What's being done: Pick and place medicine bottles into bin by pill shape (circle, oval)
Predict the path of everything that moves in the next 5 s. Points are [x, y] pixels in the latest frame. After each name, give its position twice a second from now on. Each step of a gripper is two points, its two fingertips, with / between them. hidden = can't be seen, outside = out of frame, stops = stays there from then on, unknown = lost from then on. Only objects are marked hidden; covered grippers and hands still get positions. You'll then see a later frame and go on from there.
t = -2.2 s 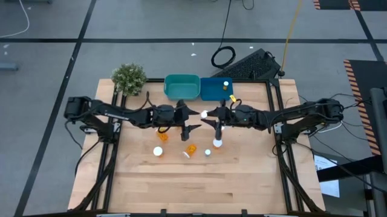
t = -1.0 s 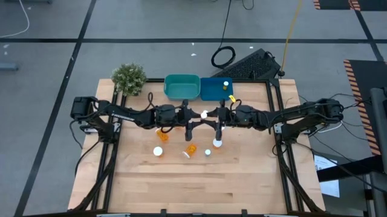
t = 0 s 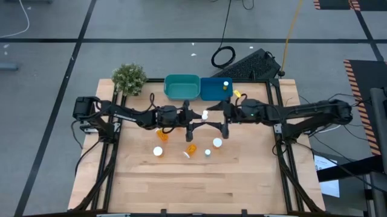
small blue bottle with white cap: [204, 118] [205, 118] [205, 119] [206, 115] [210, 99] [214, 84] [216, 80] [216, 81] stops
robot's left gripper: [206, 119]/[206, 123] [207, 120]/[207, 124] [207, 120]/[207, 125] [205, 118]/[206, 125] [191, 108]/[194, 118] stops
robot's right gripper: [205, 122]/[206, 109] [202, 124]/[202, 114] [202, 121]/[202, 116] [202, 118]/[203, 113] [205, 102]/[207, 97] [212, 78]/[214, 74] [212, 78]/[215, 75] [213, 80]/[215, 77] stops

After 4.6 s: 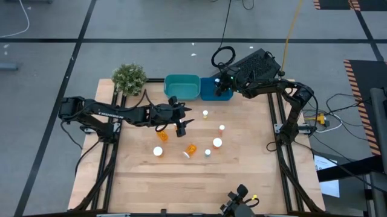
robot's left gripper: [192, 110]/[194, 119] [192, 110]/[194, 120] [192, 110]/[194, 120] [192, 110]/[194, 120] [192, 112]/[195, 122] [193, 116]/[195, 127] stops
robot's right gripper: [214, 81]/[216, 78] [214, 82]/[217, 79] [214, 82]/[217, 79] [214, 80]/[219, 75] [216, 95]/[221, 87] [217, 122]/[219, 114] [222, 132]/[222, 124] [220, 130]/[220, 122] stops

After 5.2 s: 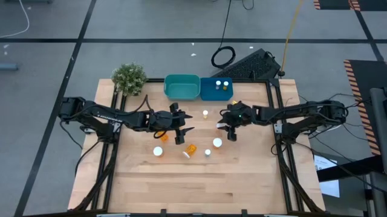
small pink bottle with white cap: [219, 127] [215, 113] [212, 97] [209, 86] [208, 80] [209, 79] [209, 81] [210, 83] stops
robot's right gripper: [217, 127]/[217, 123] [212, 113]/[213, 109] [211, 97]/[213, 93] [209, 86]/[210, 82] [206, 79]/[207, 75] [207, 80]/[209, 76] [207, 80]/[209, 77] [208, 83]/[209, 80] stops

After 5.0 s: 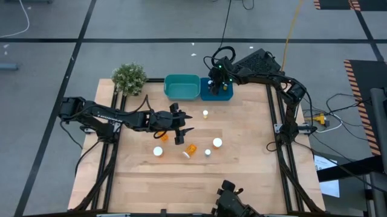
robot's left gripper: [193, 118]/[194, 128] [192, 118]/[194, 128] [190, 115]/[193, 124] [197, 113]/[200, 122] [202, 108]/[206, 117] [203, 107]/[209, 114] [202, 107]/[209, 113] [202, 108]/[208, 114] [202, 107]/[208, 113] [204, 108]/[210, 114] [205, 111]/[208, 115]
robot's right gripper: [207, 85]/[210, 79] [212, 84]/[215, 78] [220, 110]/[222, 102] [226, 121]/[227, 112] [228, 118]/[230, 110] [229, 114]/[231, 106] stops

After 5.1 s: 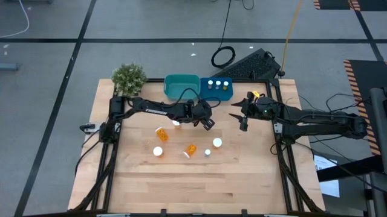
small yellow bottle with white cap: hidden hidden [213, 101] [213, 93] [211, 88] [209, 86] [208, 87] [207, 88] [207, 90] stops
robot's left gripper: [205, 111]/[208, 115] [205, 112]/[208, 115] [210, 105]/[213, 108] [212, 88]/[215, 92] [211, 84]/[213, 87] [207, 82]/[210, 86] [207, 87]/[209, 90] stops

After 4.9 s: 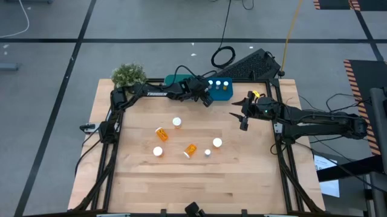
small teal bottle with white cap: [207, 153] [207, 153] [207, 153] [207, 153] [207, 153] [207, 153] [207, 153] [208, 149] [213, 130] [214, 110] [219, 93]
robot's left gripper: [205, 88]/[209, 93] [204, 89]/[208, 94] [200, 99]/[204, 106] [192, 109]/[196, 116] [186, 113]/[189, 121] stops
robot's right gripper: [229, 112]/[232, 104] [229, 113]/[231, 104] [226, 128]/[226, 119] [218, 142]/[217, 133] [209, 155]/[207, 147] [207, 158]/[205, 150] [206, 155]/[205, 150] [206, 150]/[205, 146] [211, 133]/[211, 128] [213, 112]/[213, 108] [218, 95]/[218, 90]

